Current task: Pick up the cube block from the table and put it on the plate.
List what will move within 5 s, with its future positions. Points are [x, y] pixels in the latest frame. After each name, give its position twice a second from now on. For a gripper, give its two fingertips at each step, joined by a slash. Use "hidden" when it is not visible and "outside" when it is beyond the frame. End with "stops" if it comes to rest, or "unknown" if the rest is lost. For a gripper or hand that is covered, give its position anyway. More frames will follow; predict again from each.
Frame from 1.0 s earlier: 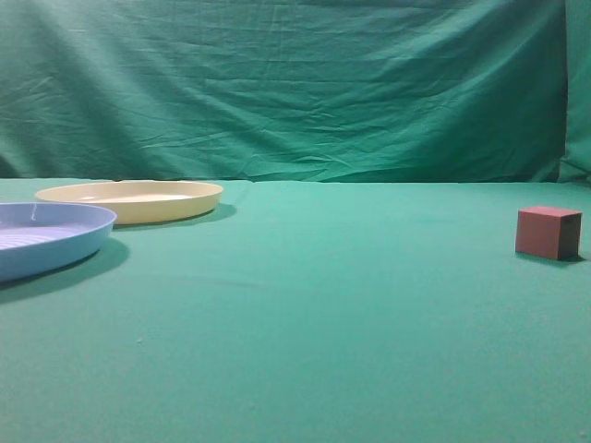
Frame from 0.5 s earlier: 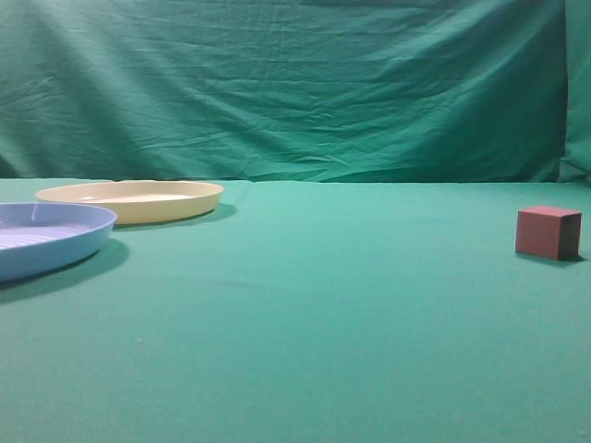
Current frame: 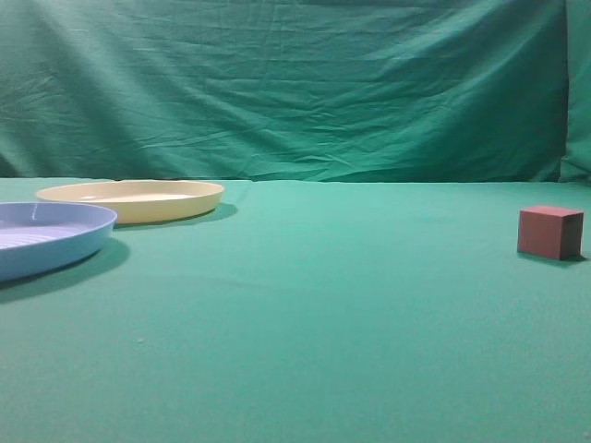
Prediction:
red cube block: [549, 233] [549, 233] [549, 233] [552, 233] [557, 233] [437, 146] [242, 117] [159, 160] [148, 191] stops
robot's right gripper: outside outside outside [577, 135]/outside [541, 235]/outside [453, 164]/[474, 161] [195, 114]/[215, 113] [126, 183]/[168, 175] [159, 83]/[184, 80] outside outside

